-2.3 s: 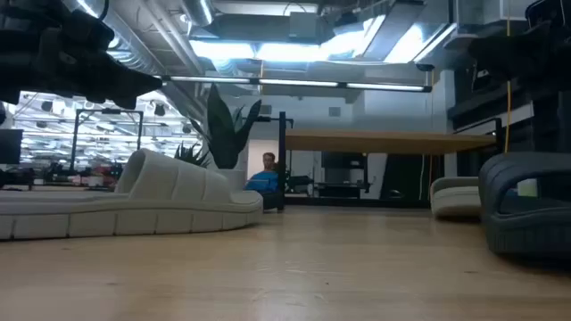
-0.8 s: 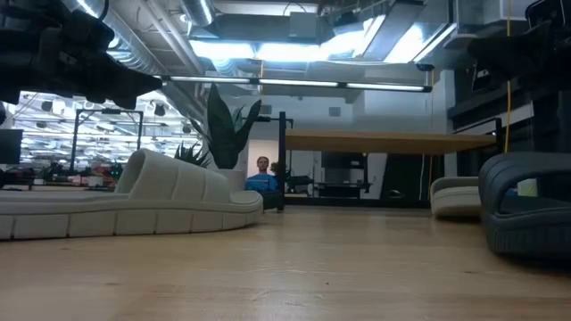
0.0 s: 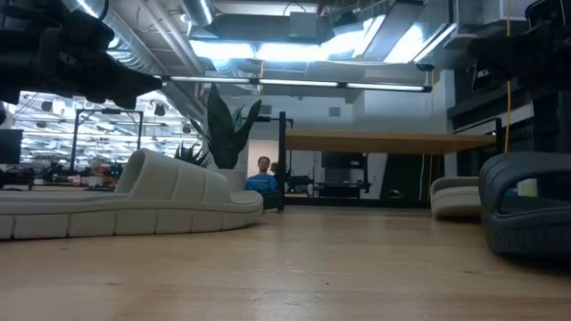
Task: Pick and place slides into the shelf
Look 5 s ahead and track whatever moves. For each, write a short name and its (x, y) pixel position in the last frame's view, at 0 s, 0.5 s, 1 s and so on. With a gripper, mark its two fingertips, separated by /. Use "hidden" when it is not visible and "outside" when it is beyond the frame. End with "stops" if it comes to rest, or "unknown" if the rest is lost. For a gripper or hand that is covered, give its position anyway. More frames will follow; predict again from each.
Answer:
robot's left gripper: (161, 86)/(161, 86) (161, 86)/(161, 86) (161, 86)/(161, 86) (161, 86)/(161, 86) (161, 86)/(161, 86) (158, 83)/(158, 83) (160, 85)/(160, 85) (163, 87)/(163, 87) (162, 87)/(162, 87) (162, 87)/(162, 87) (167, 76)/(167, 76)
robot's right gripper: (474, 40)/(473, 41) (474, 40)/(473, 41) (474, 40)/(473, 41) (474, 40)/(473, 41) (474, 40)/(473, 41) (473, 65)/(472, 66) (468, 67)/(467, 68) (469, 70)/(467, 70) (469, 70)/(467, 70) (469, 59)/(467, 60) (472, 36)/(471, 37)

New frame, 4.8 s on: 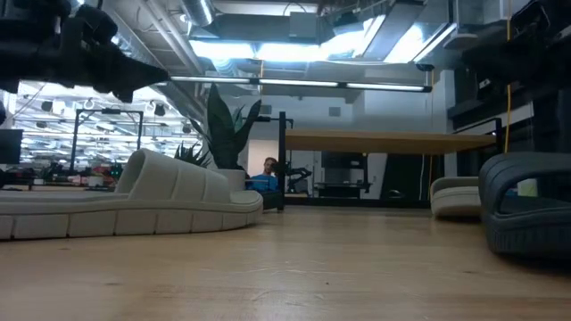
robot's left gripper: (168, 76)/(168, 76) (165, 83)/(165, 83) (164, 88)/(164, 88) (164, 88)/(164, 88) (164, 86)/(164, 86) (168, 72)/(168, 72) (167, 74)/(167, 74) (167, 74)/(167, 74) (167, 74)/(167, 74) (168, 51)/(168, 51) (182, 35)/(182, 35)
robot's right gripper: (468, 51)/(467, 52) (473, 35)/(472, 36) (473, 49)/(472, 50) (473, 50)/(472, 50) (473, 50)/(472, 50) (473, 37)/(472, 38) (473, 36)/(472, 37) (473, 36)/(472, 37) (462, 31)/(462, 32) (442, 34)/(441, 34) (453, 53)/(453, 53)

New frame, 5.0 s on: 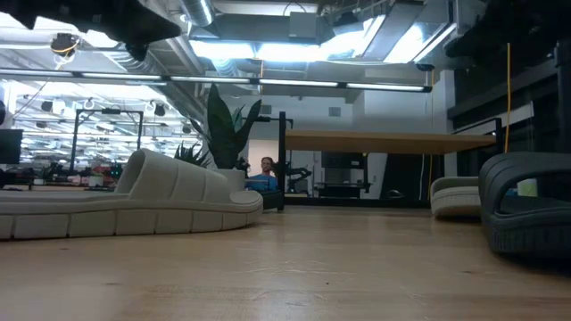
robot's left gripper: (182, 35)/(182, 35) (205, 41)/(205, 41) (206, 45)/(206, 45) (203, 55)/(203, 55) (201, 59)/(201, 59) (201, 59)/(201, 59) (201, 59)/(201, 59) (200, 60)/(200, 60) (197, 67)/(197, 67) stops
robot's right gripper: (453, 53)/(453, 53) (473, 65)/(473, 65) (482, 47)/(481, 47) (501, 83)/(501, 84) (482, 119)/(480, 121) (475, 152)/(472, 149) (474, 183)/(472, 174) (471, 198)/(469, 189) (462, 198)/(463, 189) (474, 215)/(474, 205) (473, 221)/(473, 211)

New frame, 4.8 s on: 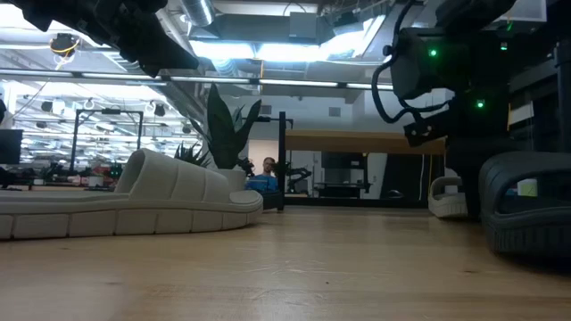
beige slide sandal: (461, 198) (461, 198) (453, 197) (433, 188) (399, 156) (393, 100) (387, 43) (377, 17) (360, 48) (343, 75) (329, 83)
robot's right gripper: (476, 217)/(476, 206) (474, 227)/(475, 217) (473, 221)/(474, 219) (429, 187)/(429, 187) (409, 113)/(409, 114) (420, 22)/(419, 25) outside outside (376, 27)/(375, 27) (351, 53)/(351, 53) (333, 48)/(333, 48)

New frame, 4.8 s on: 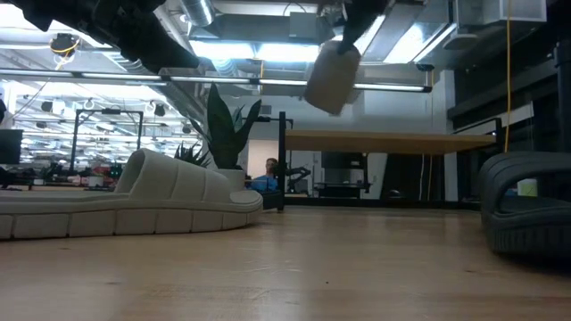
beige slide sandal: (333, 78) (324, 91) (318, 100) (315, 105) (312, 112) (311, 114) (309, 118) stops
robot's right gripper: (340, 50)/(340, 50) (331, 62)/(331, 62) (326, 76)/(326, 76) (320, 86)/(320, 86) (315, 97)/(315, 97) (317, 99)/(317, 99) (312, 113)/(312, 113) (310, 115)/(310, 115) (309, 114)/(309, 114) stops

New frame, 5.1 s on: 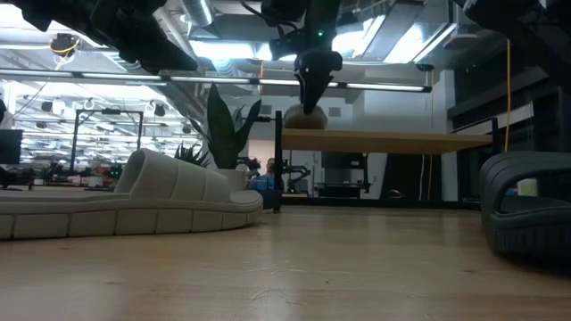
robot's left gripper: (196, 68)/(196, 68) (196, 68)/(196, 68) (196, 68)/(196, 68) (191, 76)/(191, 76) (162, 75)/(162, 75) (114, 92)/(114, 92) (95, 148)/(95, 148) (88, 157)/(88, 157) (40, 181)/(40, 181) outside (78, 166)/(78, 166)
robot's right gripper: (308, 112)/(306, 111) (309, 94)/(306, 93) (334, 50)/(334, 51) (329, 51)/(329, 52) (339, 59)/(339, 59) (330, 40)/(329, 41) (315, 24)/(315, 26) (313, 23)/(313, 25) (314, 25)/(313, 26) (314, 24)/(313, 26) (318, 31)/(317, 32)

